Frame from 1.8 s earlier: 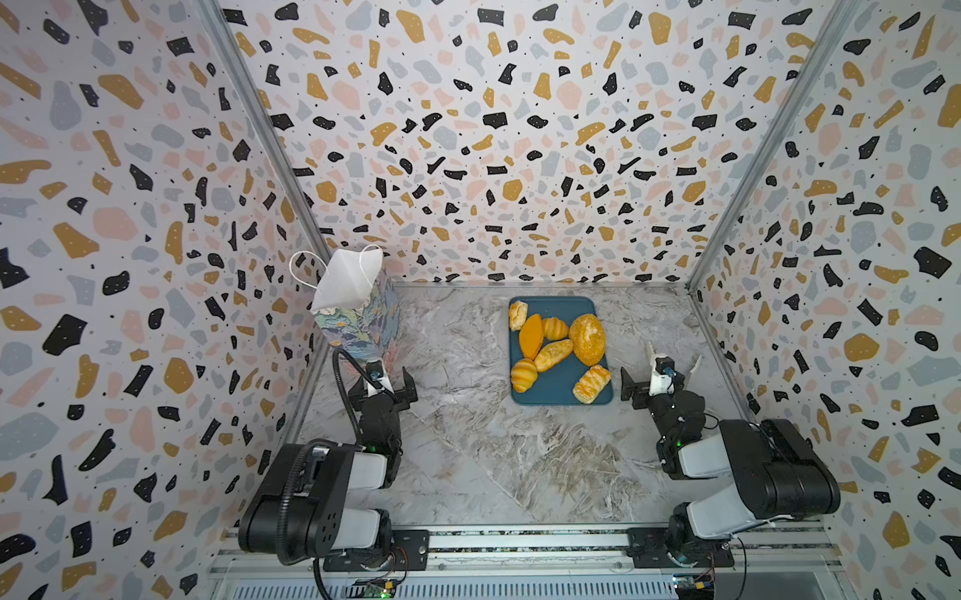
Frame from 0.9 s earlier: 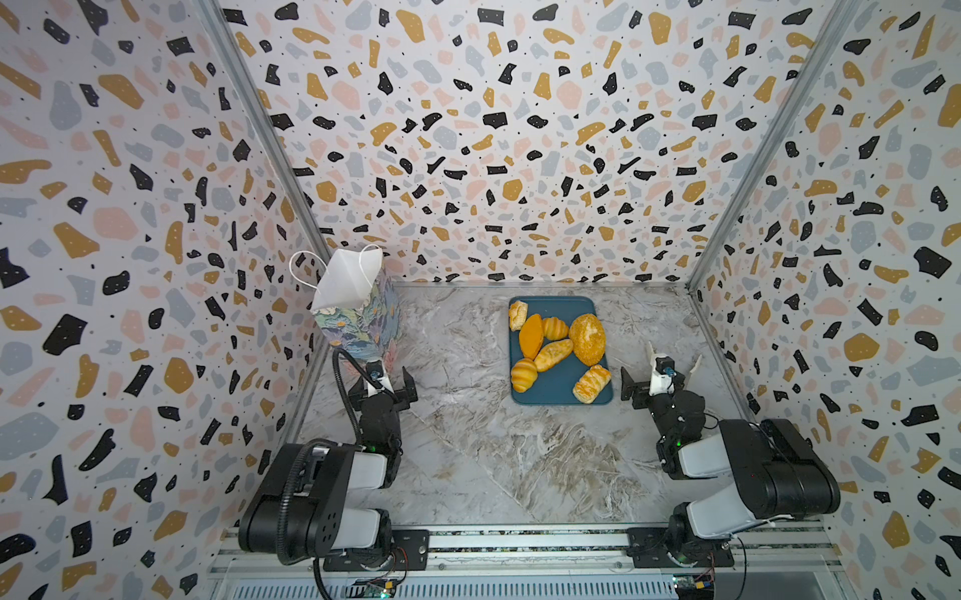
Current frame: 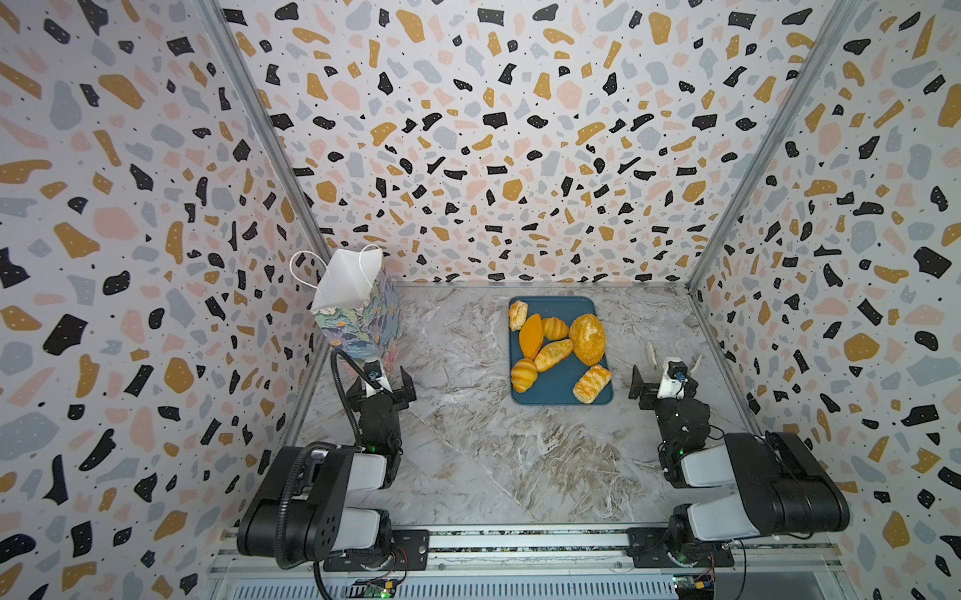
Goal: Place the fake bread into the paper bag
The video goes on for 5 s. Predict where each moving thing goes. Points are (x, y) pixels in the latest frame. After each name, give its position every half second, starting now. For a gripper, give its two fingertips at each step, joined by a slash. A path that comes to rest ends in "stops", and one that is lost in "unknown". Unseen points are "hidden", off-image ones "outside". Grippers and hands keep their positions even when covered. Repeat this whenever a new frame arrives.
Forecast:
left gripper: (357, 374)/(404, 367) (350, 374)/(396, 363) (340, 375)/(385, 357) (330, 376)/(374, 351) (319, 367)/(364, 336) (312, 319)/(362, 286) (328, 271)/(372, 249) (362, 252)/(392, 244) (380, 273)/(401, 271) (381, 281)/(397, 279) (386, 283)/(395, 281)
right gripper: (635, 364)/(686, 366) (635, 364)/(686, 364) (633, 356)/(681, 355) (631, 347)/(675, 346) (628, 340)/(670, 338) (622, 337)/(664, 337) (617, 343)/(657, 341) stops

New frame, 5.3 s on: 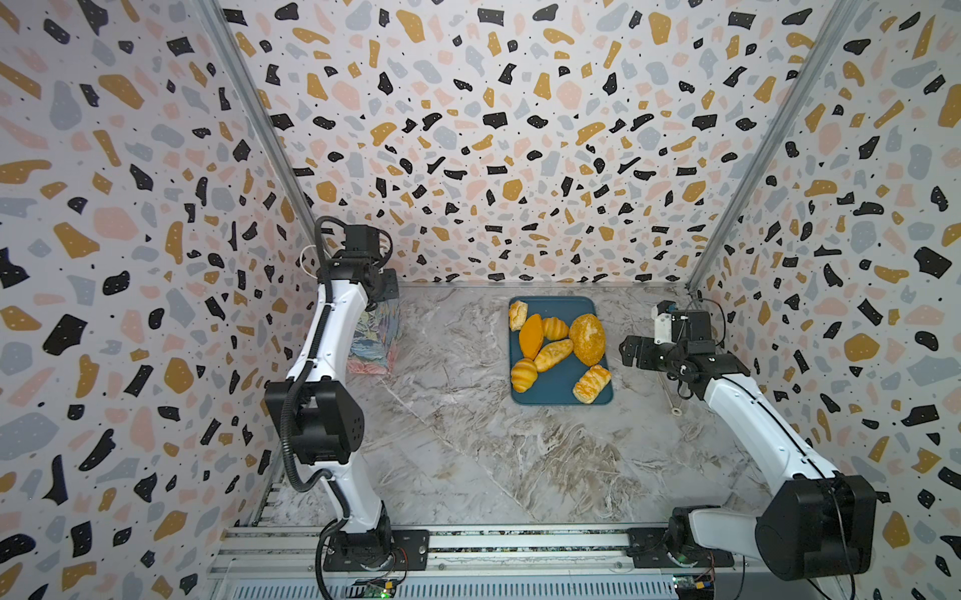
patterned paper bag: (360, 315) (372, 321) (404, 325) (427, 330) (448, 337) stops
left gripper: (389, 283)/(395, 282) (396, 285)/(402, 283) (417, 286)/(423, 285) (443, 295)/(449, 294) (468, 306)/(474, 305) (477, 307)/(489, 306) (476, 294)/(499, 291) (438, 274)/(461, 266) (400, 254)/(423, 241) (390, 265)/(406, 254) (395, 277)/(410, 267)
right gripper: (620, 343)/(659, 343) (620, 343)/(659, 343) (620, 345)/(659, 345) (621, 346)/(662, 346) (624, 347)/(664, 347) (625, 348)/(664, 348) (625, 348)/(664, 348) (629, 349)/(668, 350) (634, 351)/(672, 352) (637, 350)/(674, 351) (643, 352)/(680, 354)

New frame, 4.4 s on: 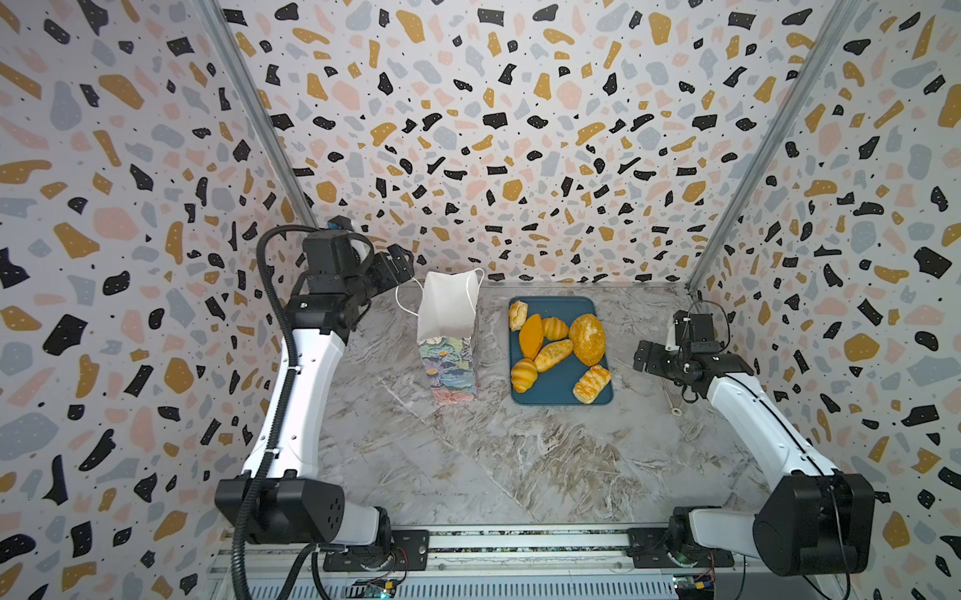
left gripper: (389, 262)/(405, 252) (394, 275)/(409, 264) (399, 287)/(413, 276) (401, 293)/(412, 284) (398, 293)/(405, 287) (399, 294)/(404, 291) stops
right gripper: (635, 349)/(673, 351) (642, 351)/(679, 353) (649, 353)/(685, 356) (653, 352)/(689, 355) (653, 352)/(689, 355) (656, 358)/(692, 361) (661, 364)/(695, 367) (653, 375)/(689, 378) (651, 375)/(687, 378) (649, 378)/(685, 381) (650, 383)/(684, 385)

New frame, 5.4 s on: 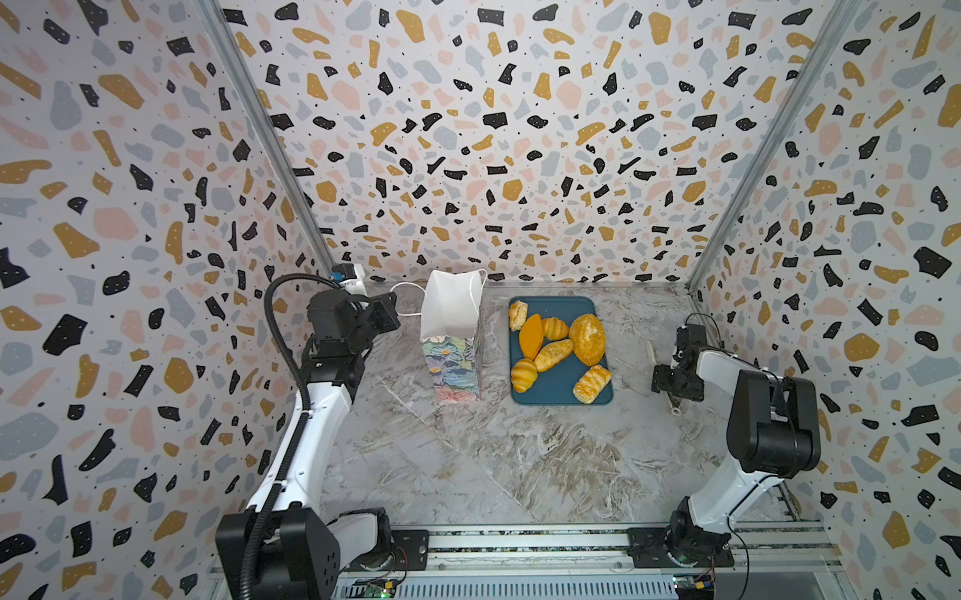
white-tipped tongs: (674, 374) (673, 367) (670, 361) (650, 352) (641, 357) (637, 375) (624, 386) (610, 396) (599, 400) stops
right gripper: (655, 385)/(682, 385) (658, 378)/(683, 378) (657, 372)/(681, 372) (638, 366)/(664, 364) (629, 371)/(656, 367) (623, 387)/(652, 382) (611, 398)/(639, 393) (598, 408)/(625, 402) (586, 412)/(614, 408) stops

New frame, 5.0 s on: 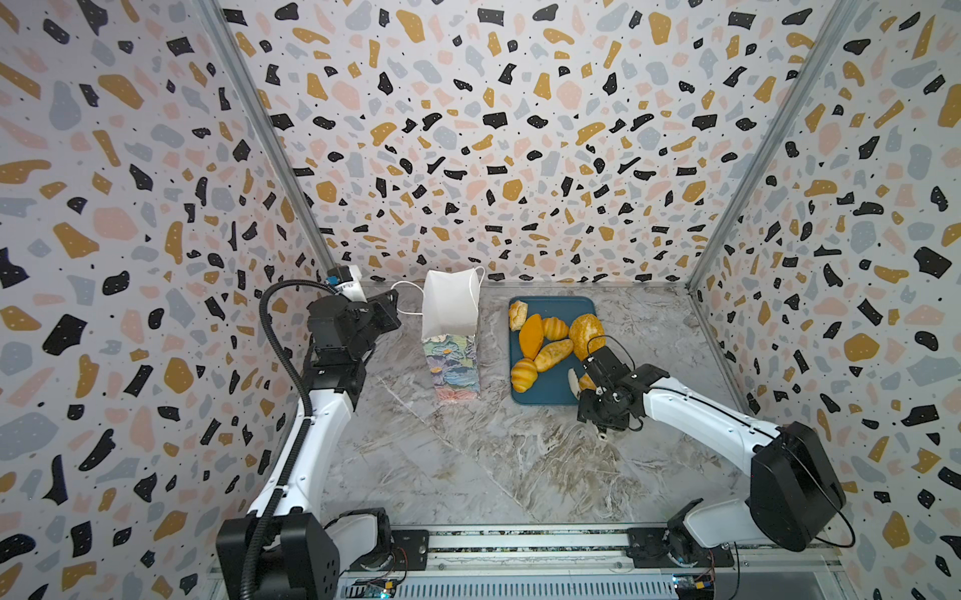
white-tipped tongs: (593, 400) (593, 398) (593, 394) (595, 394) (596, 394) (590, 386) (582, 375) (574, 364) (556, 347) (537, 329) (512, 312)
ridged rectangular bread: (592, 384) (591, 384) (588, 381) (588, 376) (587, 370) (579, 358) (569, 345) (559, 331) (541, 312) (521, 292) (495, 275)
right gripper: (580, 412)/(608, 408) (581, 410)/(606, 406) (586, 408)/(606, 403) (587, 409)/(607, 403) (588, 409)/(609, 403) (583, 402)/(604, 396) (576, 392)/(598, 387) (569, 383)/(591, 378) (551, 366)/(575, 361) (531, 347)/(555, 343) (508, 331)/(531, 326)

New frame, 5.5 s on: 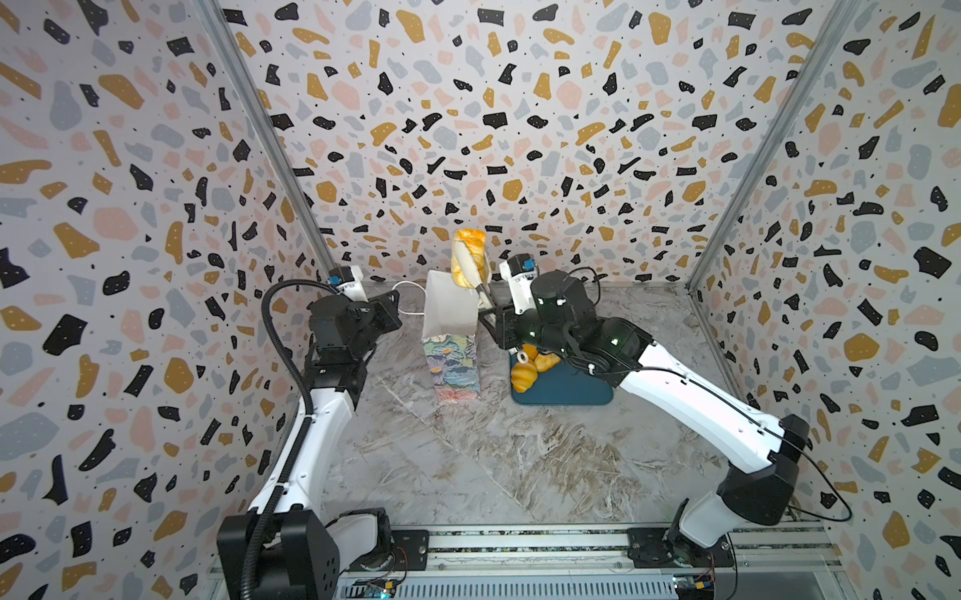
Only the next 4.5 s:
white-tipped tongs: (486, 295) (473, 300) (471, 310) (474, 314) (496, 303) (521, 307) (546, 334) (554, 353) (559, 367) (562, 380)
right gripper: (483, 316)/(506, 310) (468, 320)/(492, 313) (463, 329)/(490, 319) (466, 333)/(494, 322) (489, 324)/(519, 315) (514, 329)/(544, 322) (536, 352)/(566, 346) (544, 369)/(573, 364) (549, 382)/(577, 377) (550, 394)/(578, 389)

